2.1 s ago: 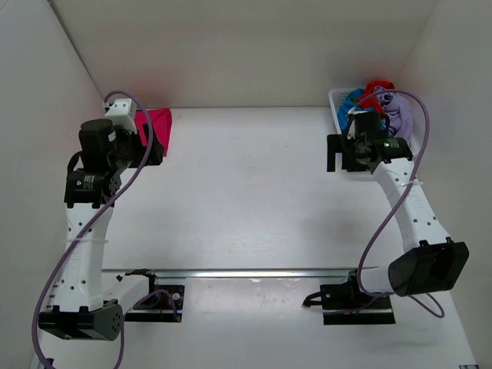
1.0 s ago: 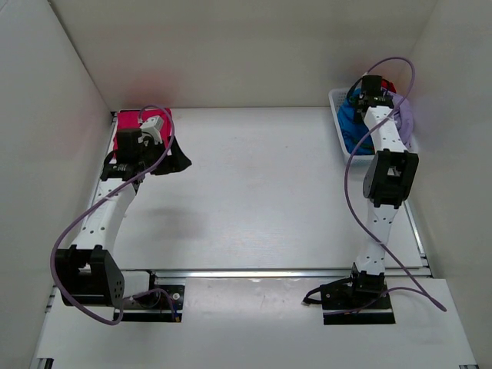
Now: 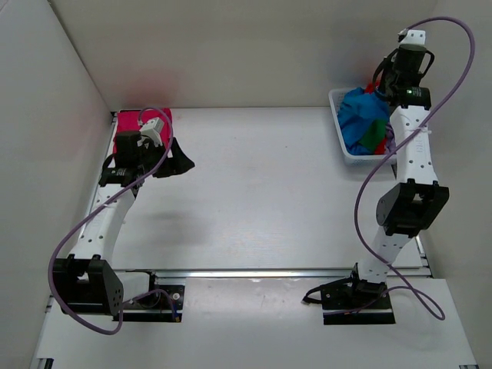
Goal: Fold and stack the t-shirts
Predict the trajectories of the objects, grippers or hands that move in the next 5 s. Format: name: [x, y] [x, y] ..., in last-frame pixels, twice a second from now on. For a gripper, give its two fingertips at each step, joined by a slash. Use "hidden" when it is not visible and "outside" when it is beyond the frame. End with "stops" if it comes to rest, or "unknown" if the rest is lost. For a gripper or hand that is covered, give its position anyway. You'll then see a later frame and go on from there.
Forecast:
blue t-shirt: [360, 118] [353, 121] [332, 147] [277, 200] [252, 206] [252, 206] [252, 206] [249, 202] [246, 198] stops
robot's left gripper: [177, 166]/[194, 164] [182, 166]/[198, 165] [162, 155]/[181, 155] [156, 158]/[177, 157] [193, 197]/[209, 203] [222, 250]/[232, 262] [237, 262]/[246, 277] [236, 247]/[236, 247] [205, 209]/[213, 210] [208, 249]/[216, 253] [208, 254]/[208, 255]
robot's right gripper: [389, 80]/[391, 80] [390, 15]/[393, 15] outside [255, 67]/[257, 66] [251, 128]/[272, 123] [300, 169]/[320, 169] [302, 176]/[321, 178] [306, 177]/[324, 179] [301, 182]/[319, 183] [299, 183]/[316, 184] [300, 186]/[316, 186]

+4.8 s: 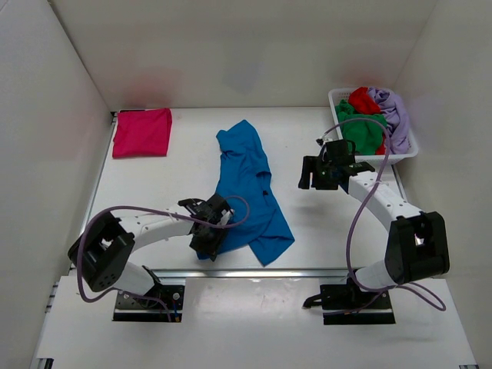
blue t-shirt: [246, 198] [246, 198] [246, 198] [246, 198] [245, 196] [244, 193] [243, 187] [240, 163] [247, 149] [237, 162] [236, 183]
robot's left gripper: [204, 254]/[214, 259] [213, 203]/[213, 203] [203, 250]/[211, 253] [198, 248]/[212, 252] [207, 254]/[207, 254] [206, 187]/[206, 187] [196, 183]/[196, 183] [153, 83]/[153, 83] [129, 63]/[129, 63] [72, 78]/[72, 78] [111, 78]/[111, 78]
robot's right gripper: [300, 185]/[316, 186] [288, 205]/[304, 204] [284, 219]/[299, 217] [283, 218]/[298, 216] [281, 223]/[296, 221] [269, 247]/[283, 242] [263, 256]/[265, 255] [316, 184]/[318, 183] [355, 124]/[358, 124] [396, 103]/[399, 102] [359, 119]/[361, 118]

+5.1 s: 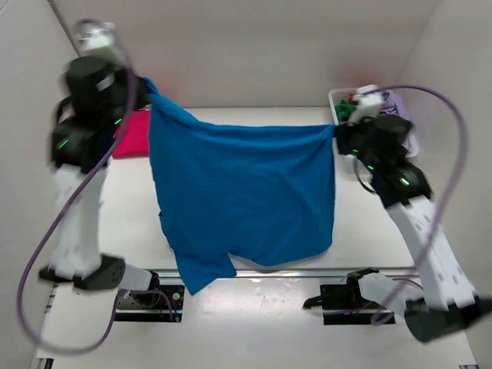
blue t-shirt: [238, 191] [239, 180] [240, 170] [240, 168] [240, 168] [240, 167] [244, 168] [247, 169] [247, 169] [246, 171] [244, 175]
robot's left gripper: [146, 81]/[146, 81] [175, 115]/[195, 111] [171, 156]/[193, 153] [171, 231]/[192, 229] [171, 241]/[189, 239] [180, 236]/[180, 236] [169, 214]/[169, 214] [168, 217]/[168, 217] [168, 217]/[168, 217] [166, 209]/[166, 209] [169, 232]/[169, 232]
robot's right gripper: [332, 128]/[334, 128] [302, 113]/[324, 108] [316, 153]/[337, 152] [311, 206]/[329, 206] [308, 215]/[325, 217] [319, 210]/[320, 210] [327, 186]/[345, 187] [316, 225]/[336, 225] [322, 220]/[336, 222] [329, 210]/[331, 211] [327, 224]/[329, 224]

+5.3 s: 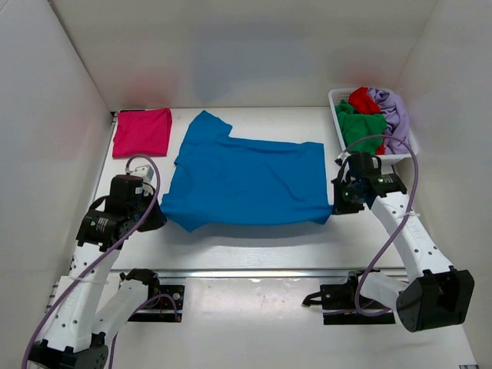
blue t-shirt: [243, 177] [246, 182] [249, 191] [249, 191] [249, 191] [249, 191] [249, 189] [249, 183] [248, 181] [247, 178] [243, 164]
robot's left gripper: [165, 219]/[165, 219] [163, 211]/[163, 211] [163, 211]/[163, 211] [163, 210]/[163, 210] [164, 210]/[164, 210] [166, 209]/[166, 209] [162, 207]/[162, 207] [166, 191]/[166, 191] [173, 189]/[173, 189] [172, 193]/[172, 193] [169, 184]/[169, 184]
robot's right gripper: [334, 212]/[336, 212] [326, 200]/[328, 200] [318, 246]/[340, 247] [316, 253]/[332, 255] [313, 266]/[323, 268] [315, 264]/[321, 266] [322, 261]/[324, 261] [334, 250]/[336, 250] [336, 216]/[338, 216] [333, 221]/[335, 221] [323, 199]/[325, 199]

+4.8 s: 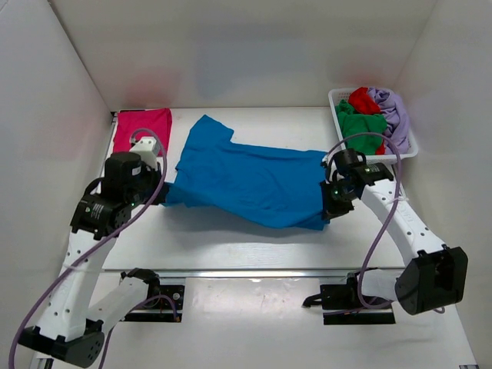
blue t-shirt: [246, 177] [239, 146] [234, 88] [225, 120] [218, 164] [240, 147] [241, 137] [244, 165] [247, 197] [247, 195] [246, 193]
robot's left gripper: [168, 187]/[168, 187] [170, 99]/[170, 99] [127, 48]/[127, 48] [126, 47]/[126, 47] [136, 46]/[136, 46] [133, 55]/[133, 55] [161, 62]/[161, 62] [183, 210]/[183, 210] [187, 237]/[187, 237] [178, 212]/[178, 212] [176, 193]/[176, 193]
robot's right gripper: [324, 218]/[326, 218] [319, 113]/[321, 113] [361, 60]/[363, 60] [324, 88]/[326, 88] [326, 85]/[327, 84] [335, 61]/[337, 61] [337, 84]/[338, 84] [317, 194]/[319, 194] [328, 219]/[330, 219] [332, 219]/[333, 219] [328, 216]/[330, 217]

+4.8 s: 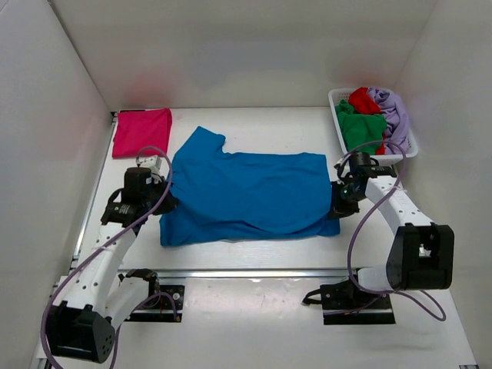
robot's left gripper: [177, 201]/[177, 201] [176, 186]/[176, 186] [185, 166]/[185, 166] [186, 175]/[191, 175] [171, 198]/[189, 196] [163, 218]/[181, 214] [164, 218]/[173, 217] [169, 219]/[169, 219] [166, 218]/[166, 218] [165, 221]/[165, 221] [167, 223]/[179, 222]
robot's right gripper: [329, 218]/[331, 218] [328, 214]/[330, 214] [327, 209]/[329, 209] [326, 209]/[328, 209] [325, 198]/[342, 199] [322, 215]/[337, 218] [320, 219]/[333, 222] [319, 230]/[331, 233] [334, 234]/[335, 234] [341, 229]/[343, 229] [332, 229]/[341, 230]

